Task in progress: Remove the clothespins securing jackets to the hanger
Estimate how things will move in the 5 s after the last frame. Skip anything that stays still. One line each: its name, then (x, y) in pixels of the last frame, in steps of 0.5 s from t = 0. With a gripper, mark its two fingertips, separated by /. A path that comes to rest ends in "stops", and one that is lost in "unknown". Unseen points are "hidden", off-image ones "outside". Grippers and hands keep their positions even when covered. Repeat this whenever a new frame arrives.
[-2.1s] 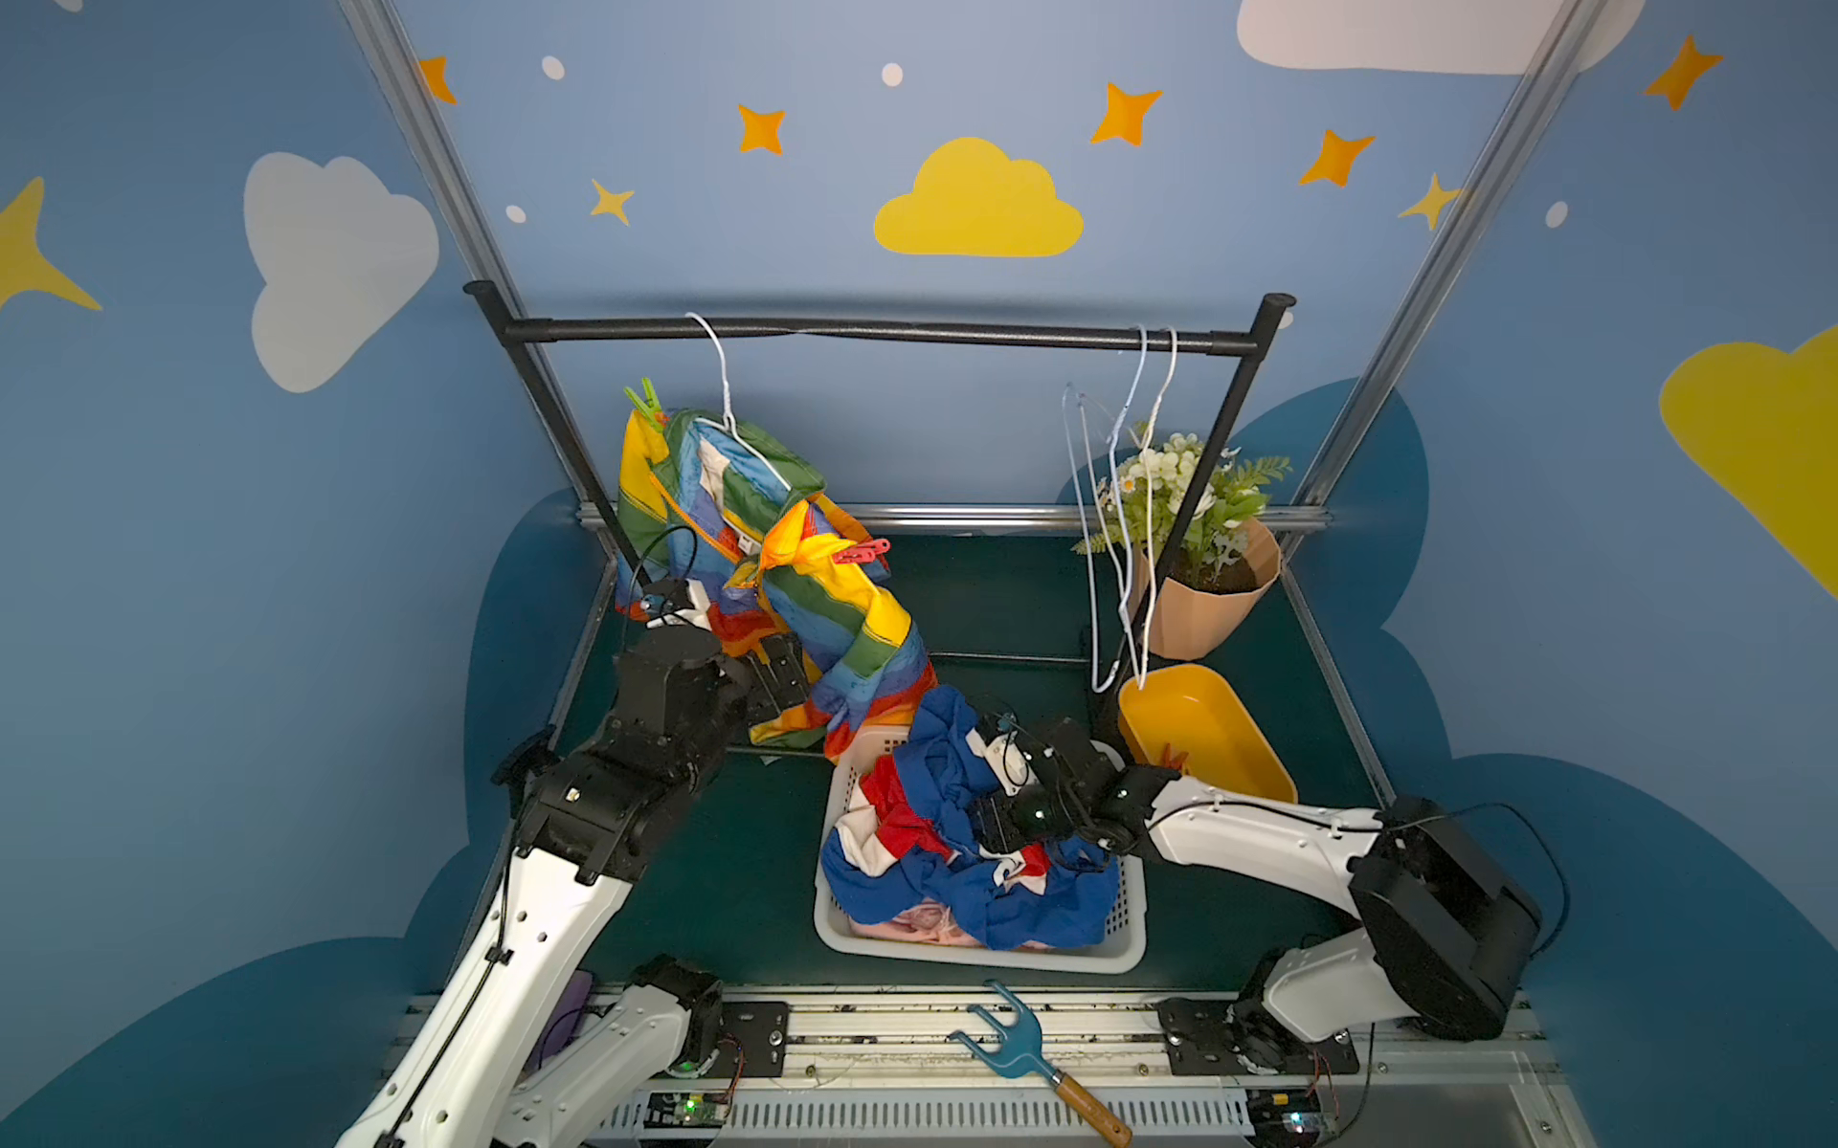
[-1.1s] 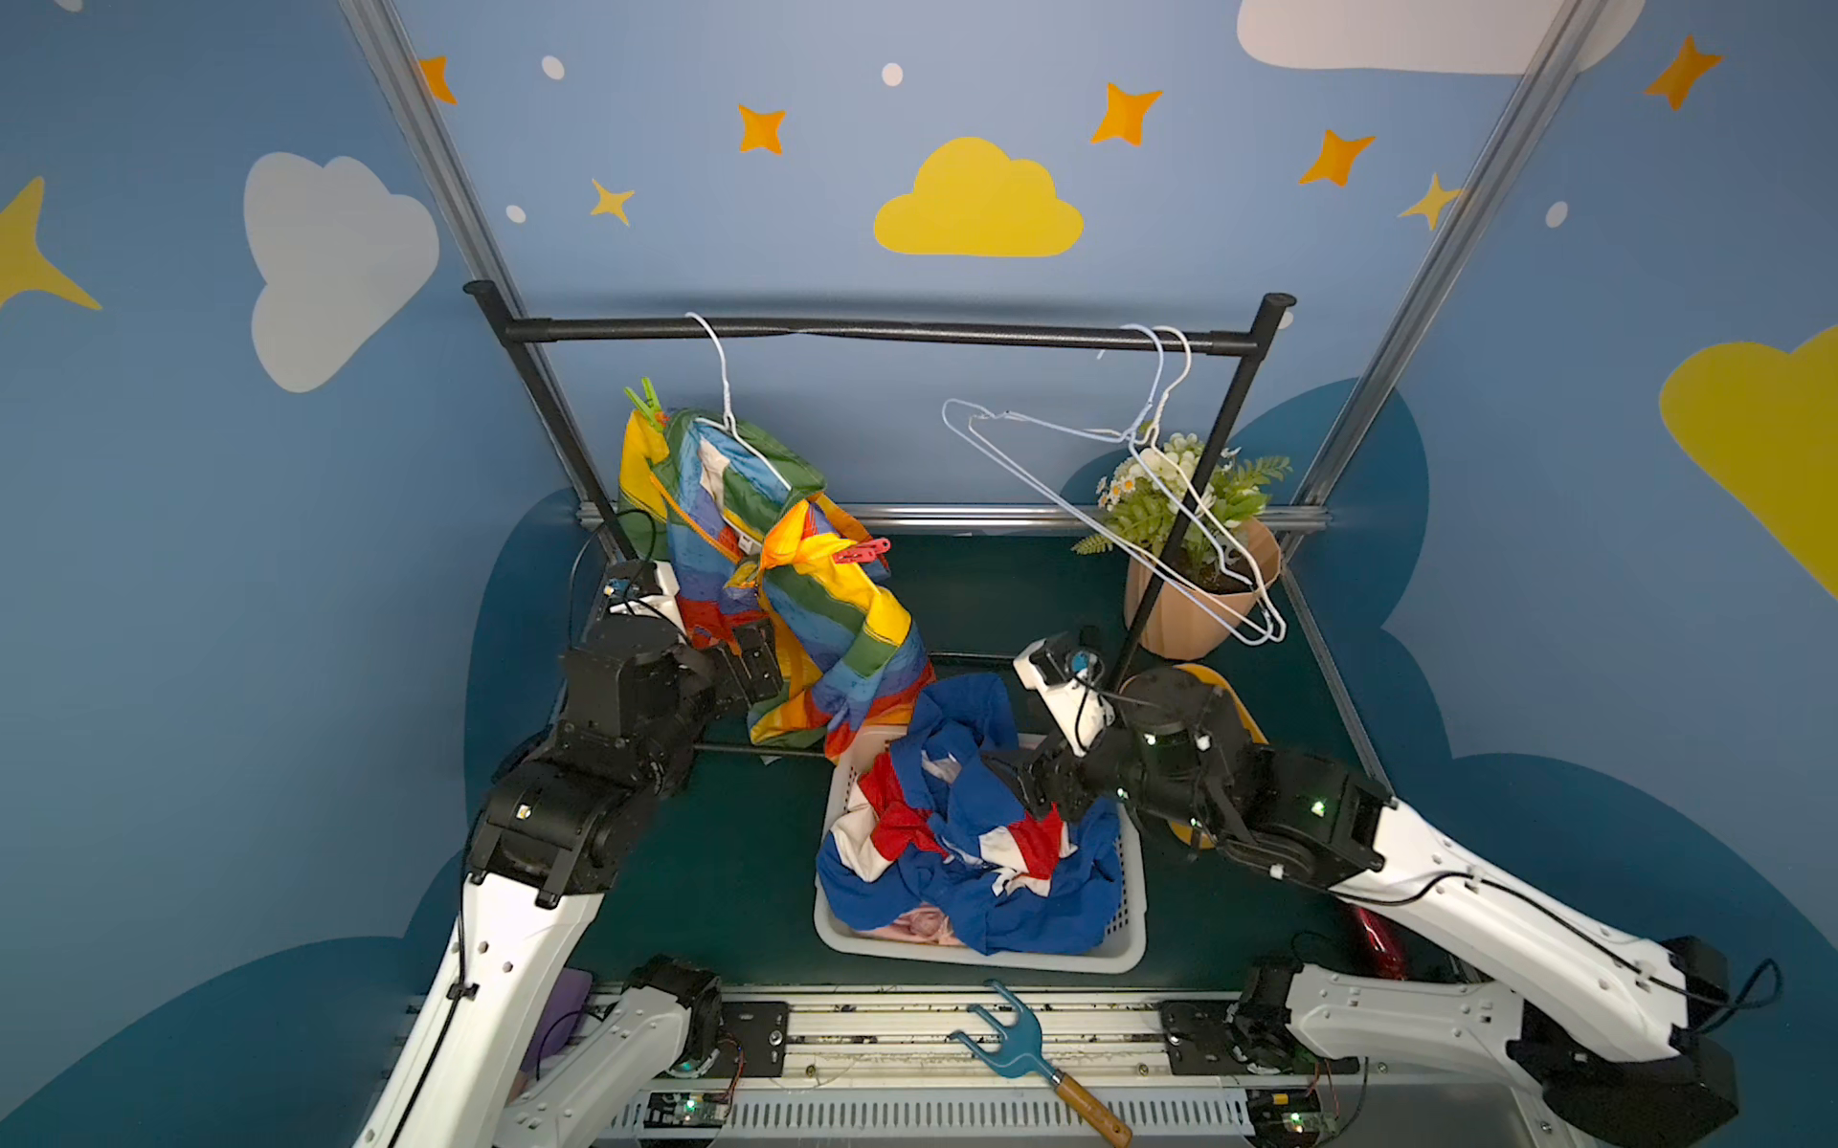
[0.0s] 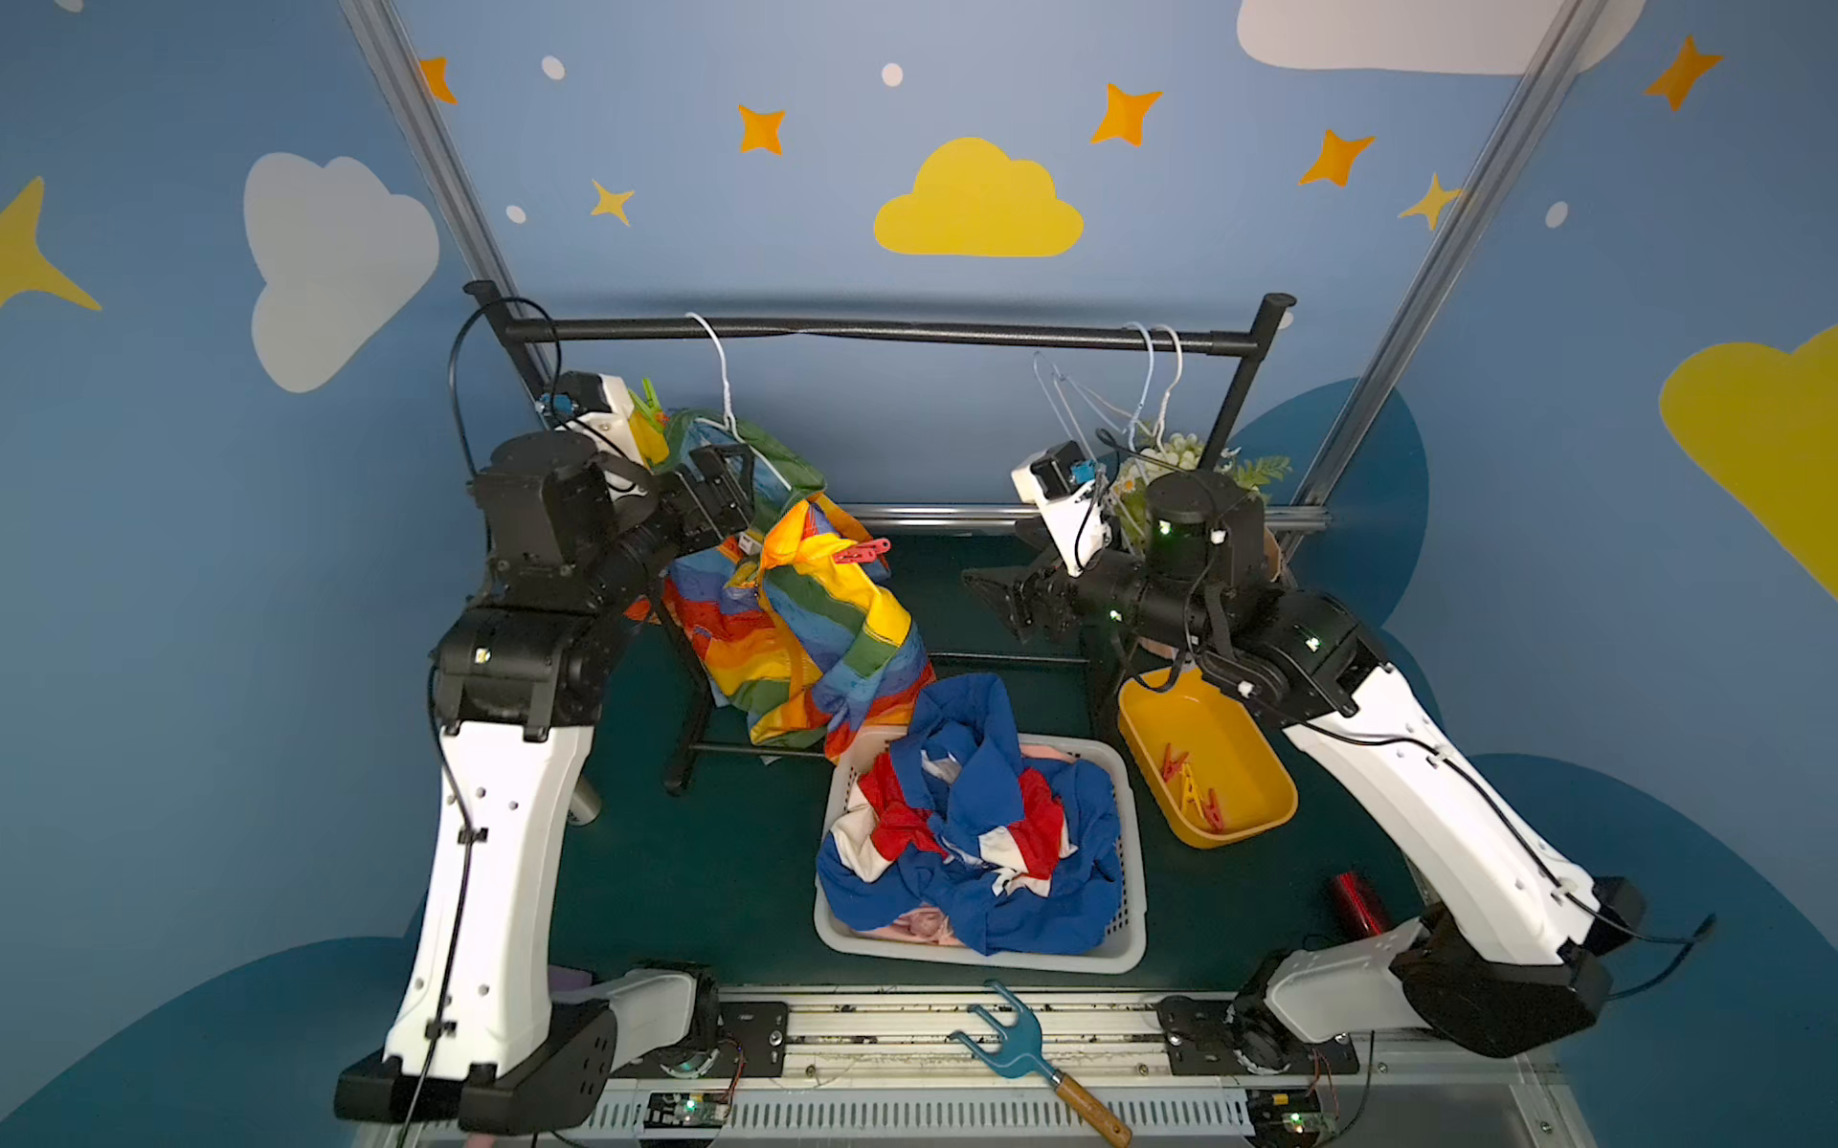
rainbow jacket: (781, 591) (783, 587) (787, 580) (833, 554) (836, 571) (830, 603) (865, 646) (870, 649) (864, 656) (866, 695) (900, 695)
white plastic hanger: (752, 476) (757, 474) (764, 471) (787, 445) (781, 451) (804, 494) (842, 522) (850, 519) (837, 515) (860, 554) (912, 567)
red clothespin: (862, 551) (837, 571) (795, 606) (744, 585) (735, 623) (750, 683) (756, 726) (764, 720) (768, 695) (781, 719) (822, 740)
green clothespin: (646, 402) hidden (730, 350) (827, 327) (818, 307) (847, 342) (900, 339) (919, 342) (887, 357) (916, 404) (977, 403)
robot's left gripper: (676, 479)/(746, 453) (737, 451)/(769, 436) (777, 446)/(781, 445) (784, 416)/(786, 415) (778, 421)/(778, 421) (802, 463)/(802, 463) (845, 491)/(846, 492) (840, 487)/(841, 487) (819, 470)/(820, 470) (826, 495)/(827, 495) (898, 552)/(898, 553)
robot's right gripper: (967, 576)/(1016, 531) (982, 577)/(1031, 537) (983, 589)/(1030, 551) (1004, 593)/(1052, 555) (1018, 602)/(1067, 563) (1029, 604)/(1078, 565) (1044, 605)/(1095, 566) (1040, 606)/(1092, 569) (1042, 604)/(1093, 567) (1046, 601)/(1098, 567) (1054, 577)/(1095, 551)

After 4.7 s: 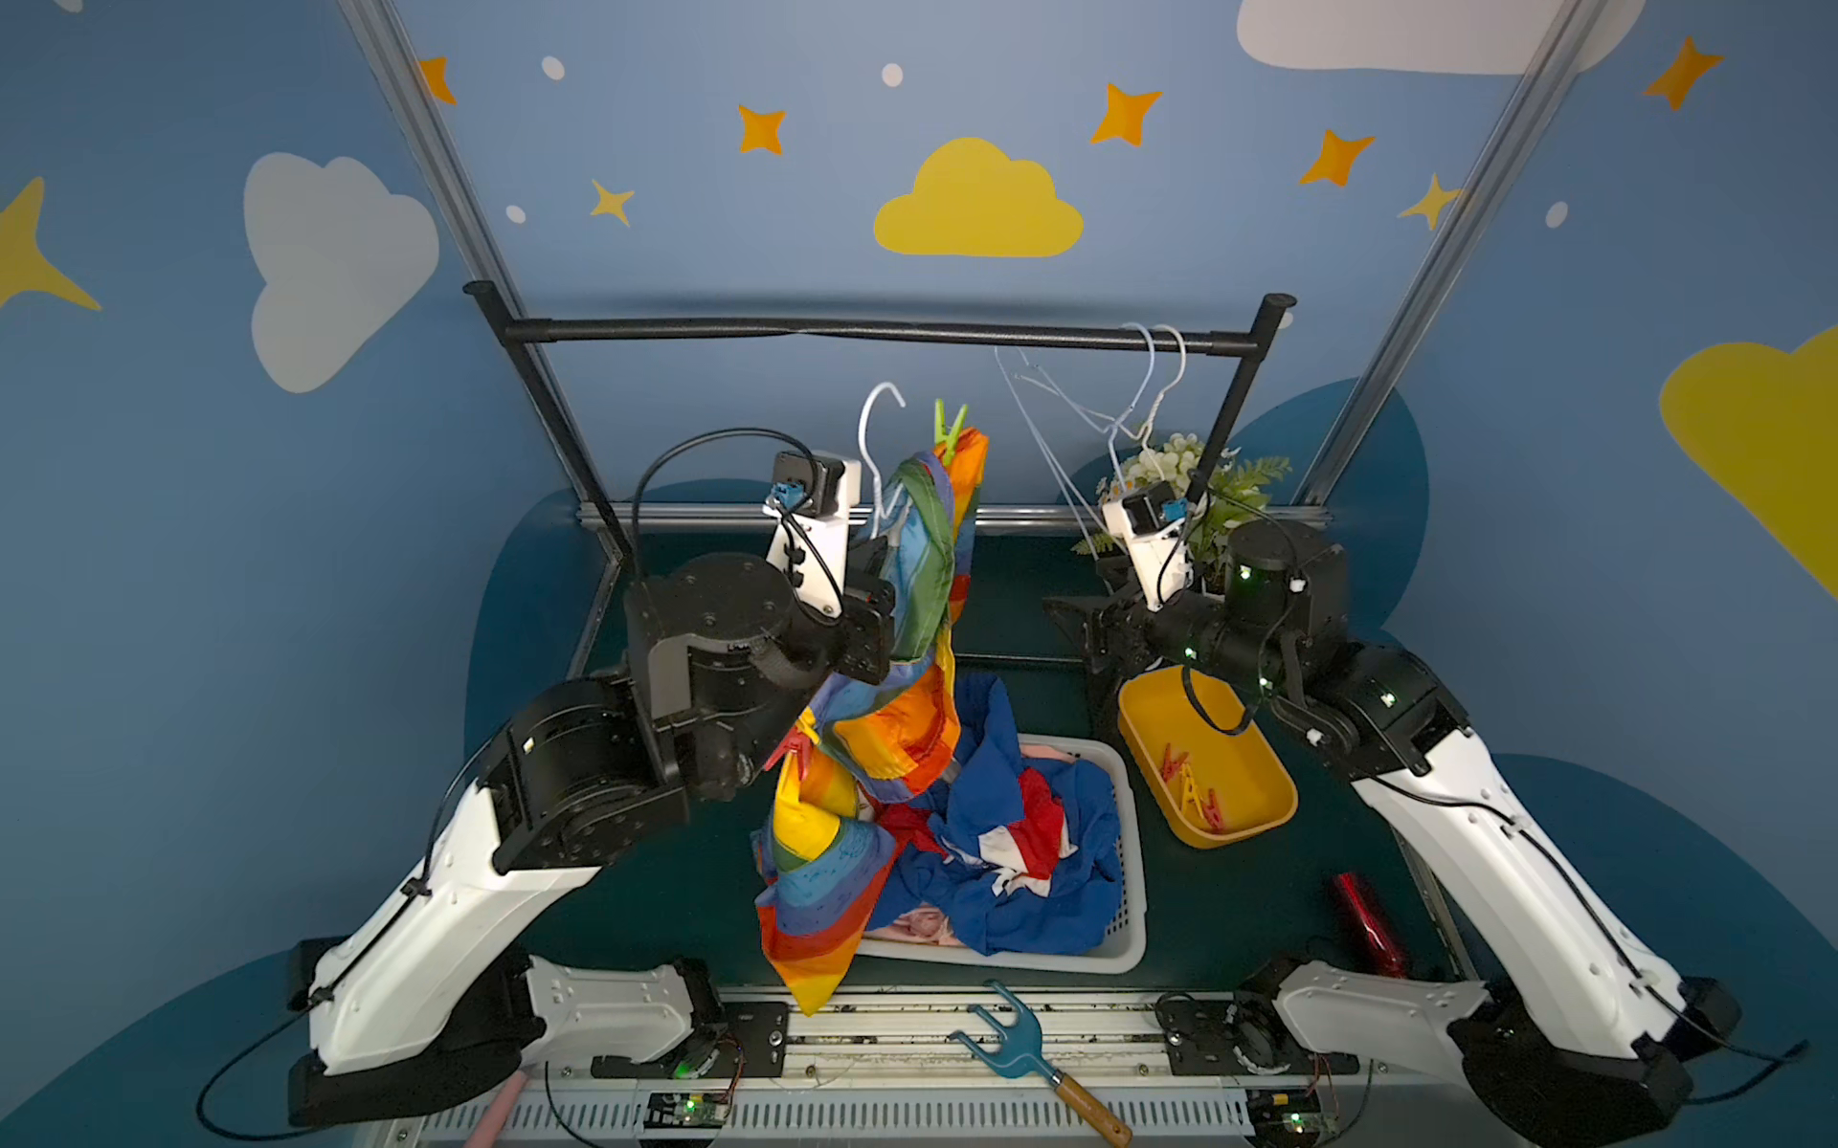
rainbow jacket: (873, 717) (919, 680) (942, 732) (948, 781) (941, 809) (936, 832) (929, 832) (932, 812) (946, 776) (963, 740) (976, 715)
white plastic hanger: (882, 583) (932, 557) (976, 597) (1008, 657) (1010, 718) (1011, 766) (1018, 758) (1007, 705) (1004, 645) (1018, 596) (1023, 553)
red clothespin: (790, 746) (843, 736) (887, 775) (925, 821) (942, 845) (956, 864) (989, 862) (1049, 849) (1101, 807) (1145, 751) (1175, 700)
green clothespin: (948, 428) (996, 387) (1034, 439) (1057, 517) (1063, 603) (1068, 672) (1068, 658) (989, 576) (925, 502) (907, 457) (885, 424)
robot's left gripper: (877, 540)/(878, 541) (915, 527)/(915, 528) (965, 557)/(965, 557) (999, 624)/(1000, 624) (968, 655)/(1008, 666) (848, 645)/(927, 660) (827, 670)/(905, 683) (773, 666)/(853, 667) (711, 660)/(795, 648) (767, 656)/(841, 659) (942, 811)/(987, 883)
robot's right gripper: (1046, 603)/(1096, 569) (1042, 566)/(1083, 538) (1036, 552)/(1065, 532) (1033, 618)/(1066, 600) (1061, 688)/(1093, 676) (1036, 739)/(1076, 733) (1001, 741)/(1030, 741) (996, 692)/(997, 692) (1037, 627)/(1037, 627) (1056, 579)/(1057, 578) (1022, 546)/(1023, 545)

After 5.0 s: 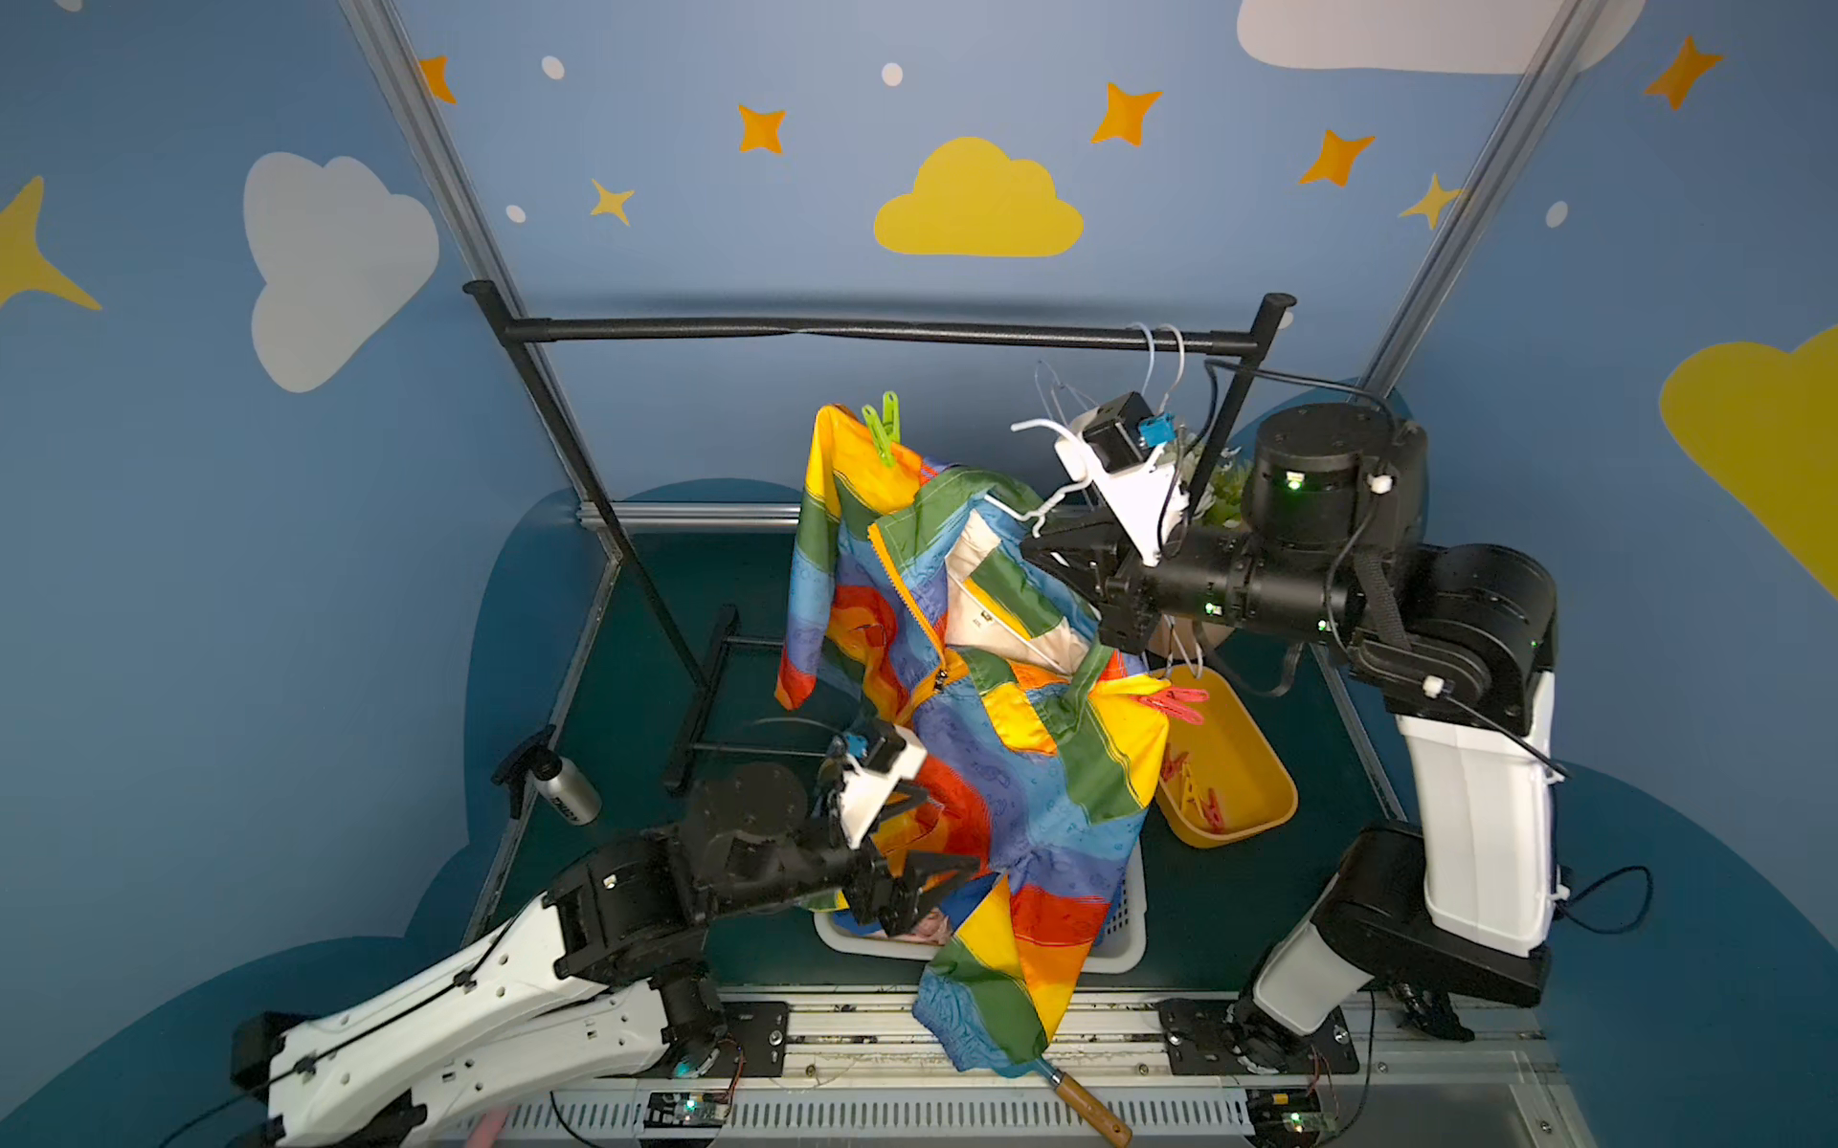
rainbow jacket: (976, 715) (976, 713) (979, 709) (1001, 698) (998, 691) (992, 691) (984, 719) (988, 737) (997, 732) (1004, 727) (1016, 716)
white plastic hanger: (1022, 554) (1026, 546) (1033, 540) (1066, 540) (1062, 549) (1049, 565) (1017, 611) (1039, 625) (1057, 609) (1072, 595) (1093, 579)
red clothespin: (1175, 700) (1175, 694) (1180, 694) (1212, 697) (1213, 702) (1207, 711) (1191, 739) (1215, 755) (1229, 746) (1238, 737) (1250, 724)
green clothespin: (885, 425) (896, 417) (907, 413) (932, 403) (930, 416) (918, 440) (879, 507) (890, 532) (905, 510) (918, 491) (939, 470)
robot's left gripper: (932, 799)/(977, 865) (1017, 873)/(1085, 950) (1005, 886)/(1083, 929) (1061, 829)/(1061, 829) (1062, 735)/(1062, 736) (1072, 742)/(1072, 742) (1081, 762)/(1135, 802) (936, 789)/(1024, 849) (698, 724)/(793, 727) (783, 700)/(859, 709) (872, 676)/(876, 676)
robot's right gripper: (1025, 547)/(1026, 546) (1024, 535)/(1025, 534) (1035, 533)/(1036, 532) (1062, 531)/(1062, 530) (1068, 530)/(1069, 529) (1048, 554)/(1049, 553) (1016, 614)/(1017, 613) (1056, 603)/(1056, 602) (1069, 597)/(1070, 596) (1068, 590)/(1068, 589) (1080, 581)/(1081, 581)

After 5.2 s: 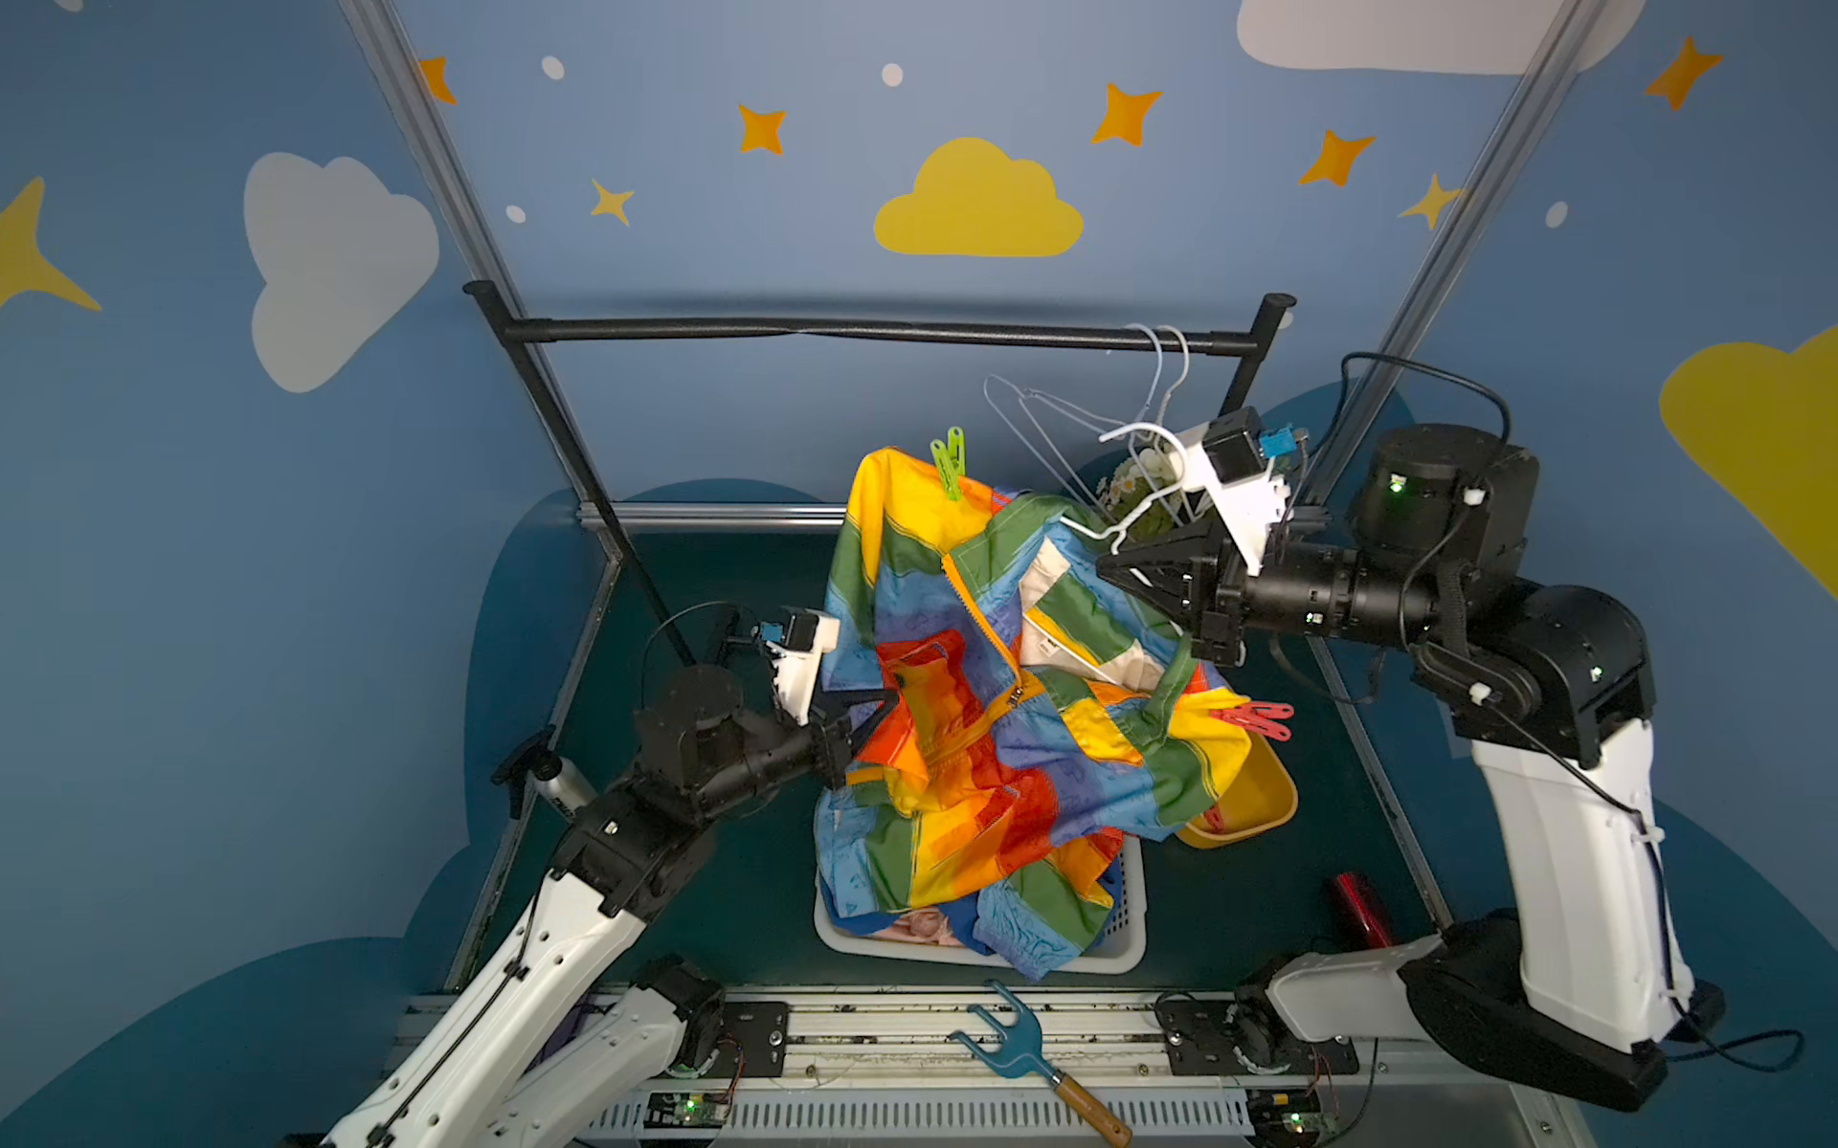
rainbow jacket: (1022, 709) (1114, 717) (1094, 746) (1034, 756) (1011, 778) (1001, 800) (997, 809) stops
white plastic hanger: (1106, 571) (1189, 548) (1146, 565) (1043, 580) (988, 622) (979, 659) (982, 680) stops
red clothespin: (1258, 717) (1390, 703) (1338, 692) (1240, 668) (1172, 693) (1156, 730) (1157, 746) (1157, 746) (1152, 740) (1157, 738) (1163, 729)
green clothespin: (951, 459) (1002, 451) (968, 488) (867, 533) (833, 581) (835, 616) (838, 637) (841, 649) hidden hidden hidden
robot's left gripper: (895, 696)/(895, 696) (967, 777)/(968, 778) (977, 805)/(980, 809) (891, 800)/(907, 806) (819, 787)/(889, 805) (845, 755)/(921, 787) (761, 674)/(850, 704) (886, 621)/(945, 678) (937, 630)/(969, 684) (952, 657)/(960, 674) (950, 669)/(960, 689)
robot's right gripper: (1097, 566)/(1098, 566) (1189, 535)/(1189, 534) (1143, 548)/(1143, 547) (1035, 562)/(1035, 562) (973, 621)/(973, 620) (968, 640)/(968, 639) (974, 670)/(974, 669) (981, 677)/(981, 676) stops

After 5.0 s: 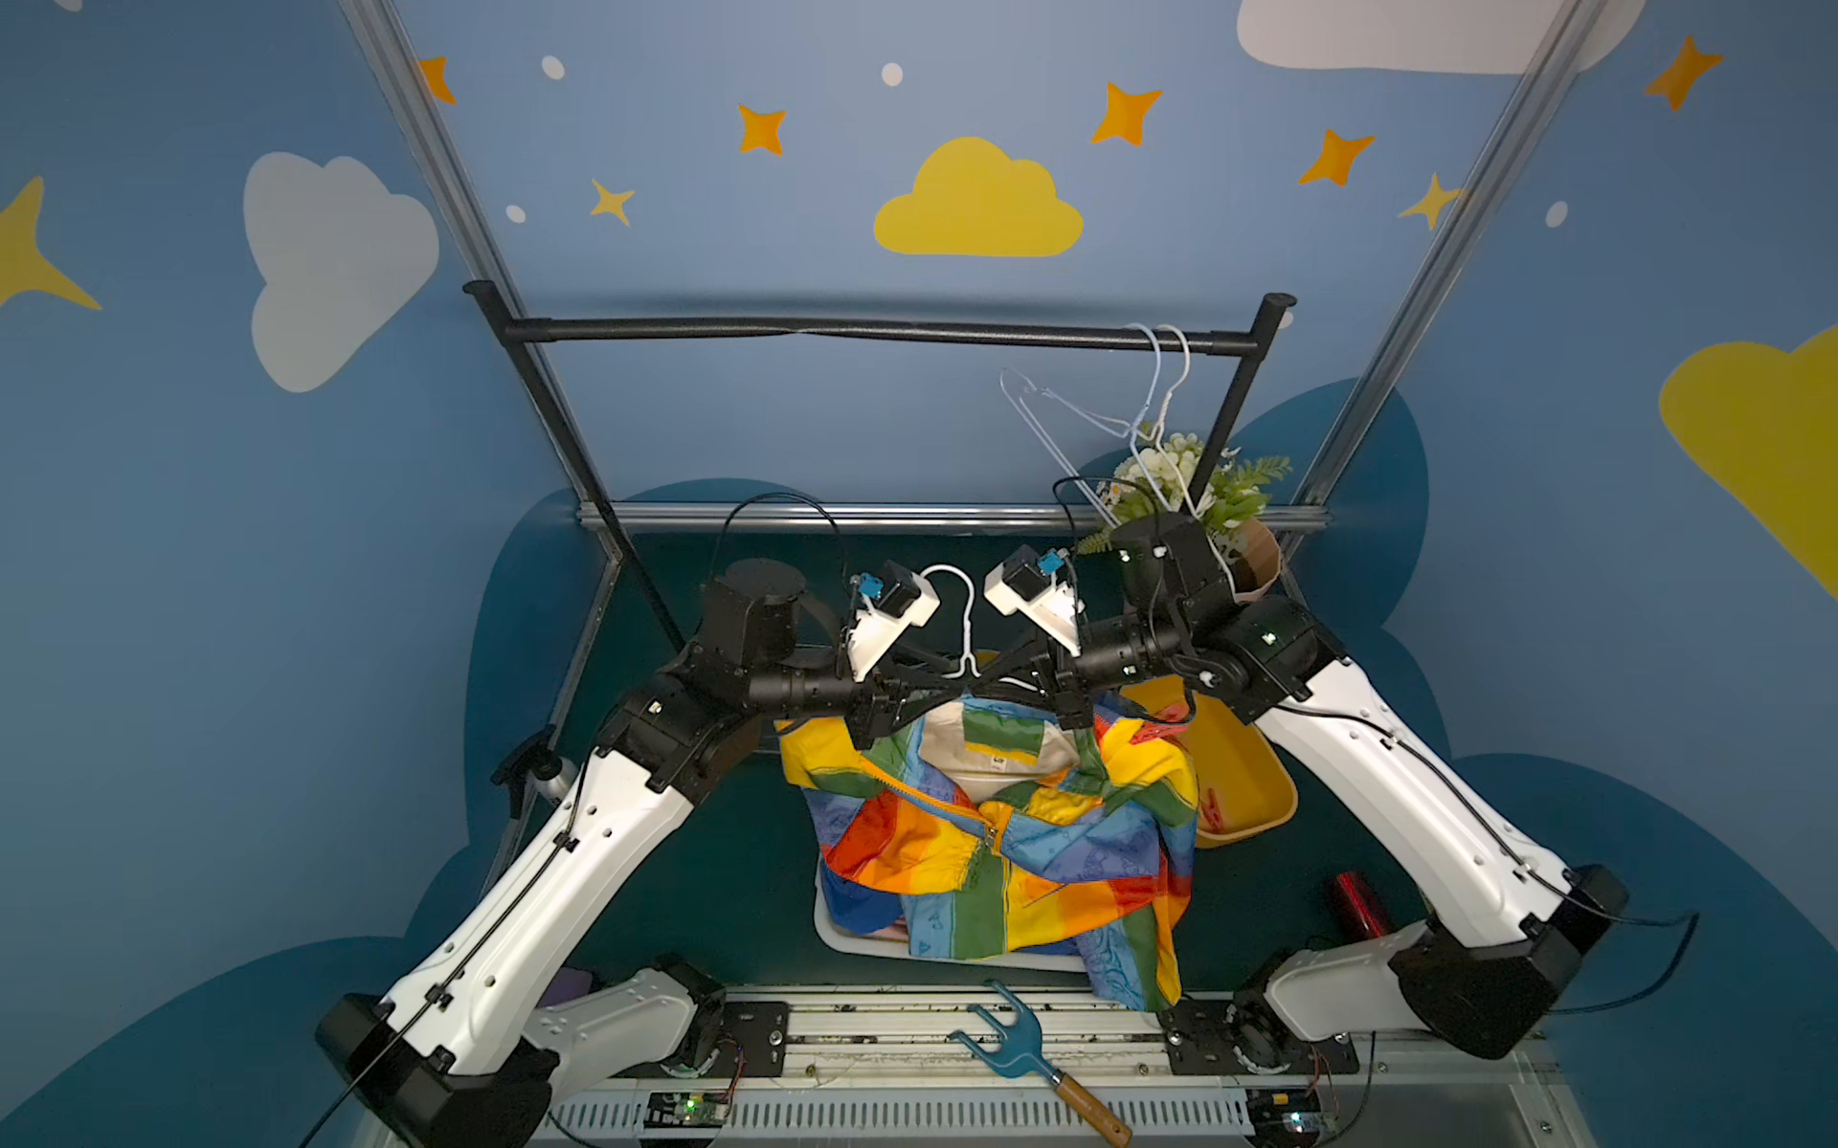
red clothespin: (1163, 729) (1163, 729) (1148, 714) (1127, 700) stops
robot's right gripper: (972, 687)/(972, 686) (973, 691)/(973, 690) (972, 693)/(972, 692) (1055, 658)/(1077, 613) (1139, 678)/(1159, 652) (1142, 693)/(1153, 666) (1136, 688)/(1142, 663) (1124, 682)/(1127, 663) (1123, 675)/(1124, 668) (1124, 674)/(1126, 669) (1140, 662)/(1142, 658)

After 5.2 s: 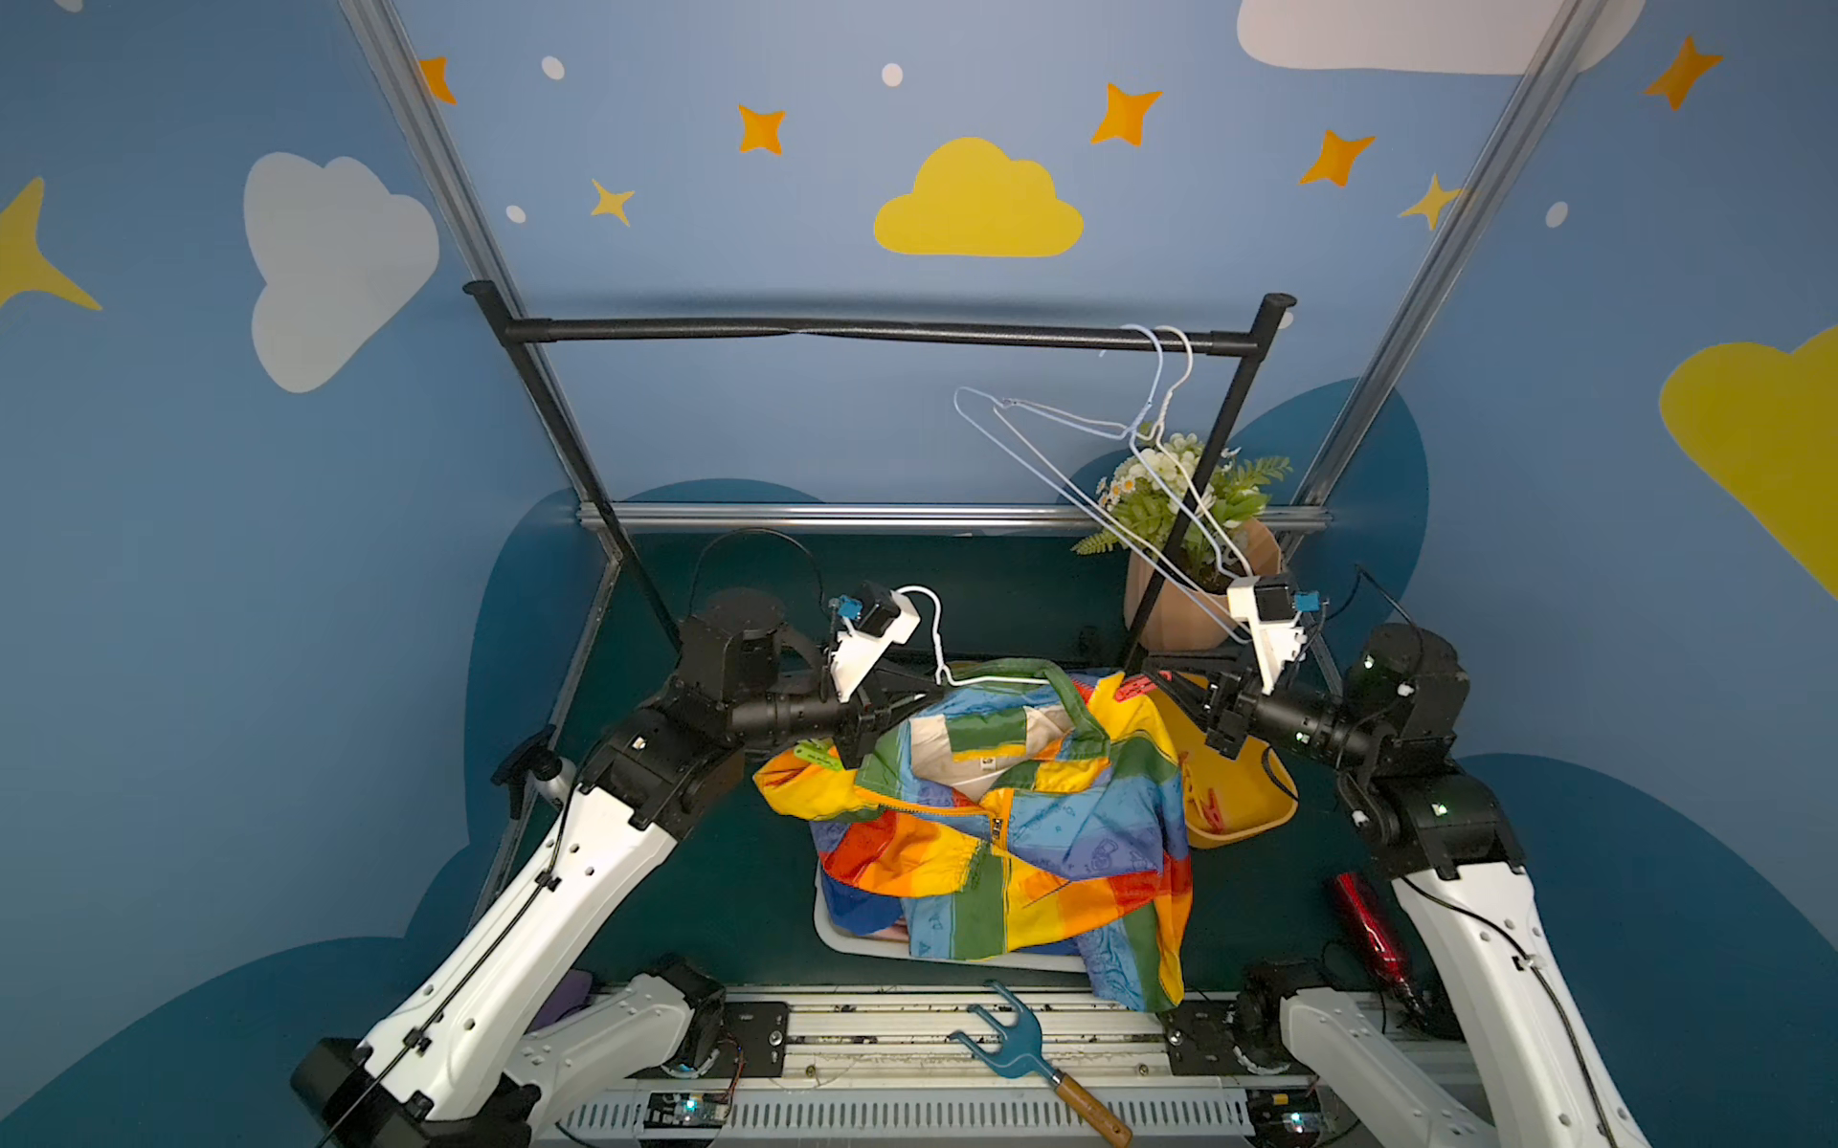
white plastic hanger: (954, 700) (948, 700) (950, 702) (957, 711) (969, 723) (980, 735) (993, 742) (1001, 743) (1020, 740) (1043, 737) (1043, 735)
red clothespin: (1137, 686) (1189, 680) (1202, 728) (1203, 757) (1203, 767) stops
green clothespin: (813, 755) (807, 755) (809, 757) hidden hidden hidden hidden hidden hidden (901, 694) (899, 692)
robot's left gripper: (939, 688)/(939, 689) (934, 687)/(935, 688) (937, 688)/(938, 689) (942, 691)/(943, 692) (952, 705)/(953, 706) (967, 723)/(968, 724) (983, 740)/(983, 742) (992, 736)/(993, 738) (916, 677)/(954, 750) (855, 651)/(890, 686) (890, 663)/(903, 696)
robot's right gripper: (1148, 661)/(1151, 658) (1180, 661)/(1184, 659) (1199, 713)/(1203, 713) (1186, 716)/(1241, 719) (1146, 705)/(1192, 682) (1093, 741)/(1110, 691) (1028, 759)/(1035, 714) (1001, 751)/(1002, 746) (1031, 730)/(1031, 729) (1047, 728)/(1047, 727) (1047, 720)/(1047, 720)

